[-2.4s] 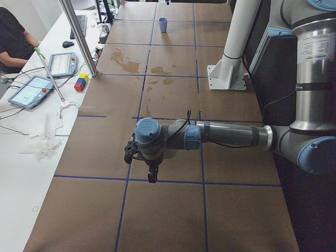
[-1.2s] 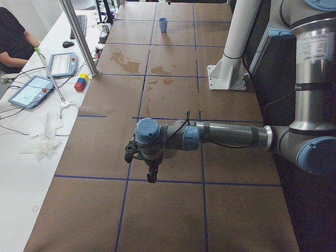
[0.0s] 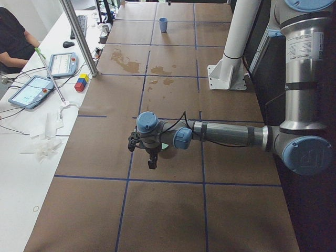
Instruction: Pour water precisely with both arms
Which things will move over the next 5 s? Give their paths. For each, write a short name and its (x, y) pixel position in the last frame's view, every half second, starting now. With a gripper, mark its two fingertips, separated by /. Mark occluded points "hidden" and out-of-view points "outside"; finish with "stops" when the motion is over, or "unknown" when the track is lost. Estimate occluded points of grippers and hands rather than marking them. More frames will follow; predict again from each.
light green bowl: (160, 144) (160, 144) (160, 144) (160, 144) (160, 144) hidden hidden hidden hidden hidden (163, 75)
robot's left gripper: (155, 166)/(158, 150) (159, 154)/(160, 140) (161, 155)/(162, 141) (161, 158)/(162, 145) (161, 154)/(161, 149) (155, 136)/(155, 136) (152, 108)/(152, 108) (158, 91)/(158, 91) (160, 85)/(160, 84) (162, 80)/(162, 80) (163, 79)/(163, 79)

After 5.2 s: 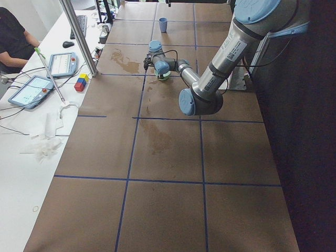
robot's left gripper: (163, 79)/(163, 79) (161, 80)/(162, 74) (159, 77)/(160, 67) (157, 78)/(158, 67) (157, 77)/(158, 66) (155, 76)/(157, 65) (155, 76)/(156, 65) (154, 77)/(156, 66) (154, 78)/(155, 67) stops
robot's right gripper: (170, 7)/(167, 4) (169, 7)/(166, 4) (169, 8)/(166, 5) (170, 11)/(167, 8) (172, 8)/(169, 5) (175, 4)/(172, 0) (172, 2)/outside (170, 5)/(168, 1) (169, 13)/(167, 8) (170, 18)/(170, 13) (170, 20)/(170, 14)

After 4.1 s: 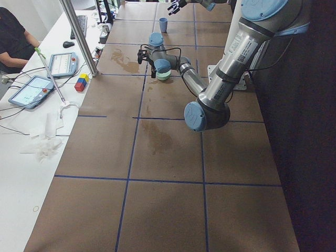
robot's right gripper: (169, 14)/(167, 9) (170, 18)/(170, 13) (170, 20)/(170, 15) (169, 22)/(169, 17) (169, 25)/(169, 20) (169, 28)/(168, 22) (167, 28)/(167, 23) (165, 27)/(165, 21) (164, 27)/(164, 21) stops

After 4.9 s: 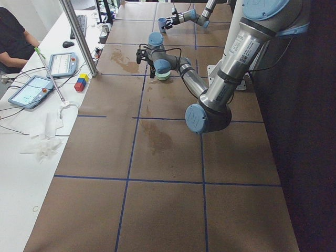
blue cup: (162, 25) (161, 24) (160, 24) (154, 27) (150, 29) hidden hidden hidden hidden hidden hidden
robot's right gripper: (162, 28)/(162, 22) (161, 28)/(161, 23) (158, 28)/(158, 23) (152, 30)/(152, 25) (148, 37)/(147, 31) (149, 48)/(147, 41) (158, 53)/(155, 46) (158, 56)/(156, 48) stops

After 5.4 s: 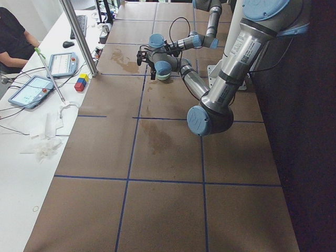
blue cup: hidden hidden hidden hidden hidden hidden hidden (162, 44) (164, 36) (165, 28) (166, 25)
robot's right gripper: (159, 59)/(156, 50) (159, 58)/(156, 50) (159, 57)/(156, 50) (160, 57)/(157, 50) (160, 55)/(157, 50) (160, 56)/(157, 48) (160, 57)/(157, 47) (160, 54)/(158, 45) (160, 47)/(159, 39) (163, 34)/(162, 27) (165, 28)/(165, 22)

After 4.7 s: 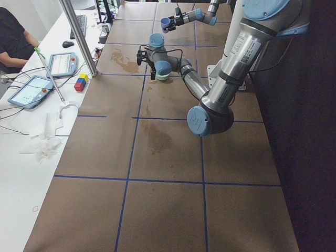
robot's right gripper: (164, 30)/(163, 24) (166, 27)/(165, 22) (166, 28)/(166, 23) (166, 28)/(167, 24) (166, 28)/(167, 24) (167, 29)/(167, 24) (167, 27)/(167, 23) (169, 26)/(169, 22) (171, 27)/(170, 23) (173, 26)/(172, 22) (177, 25)/(175, 22)

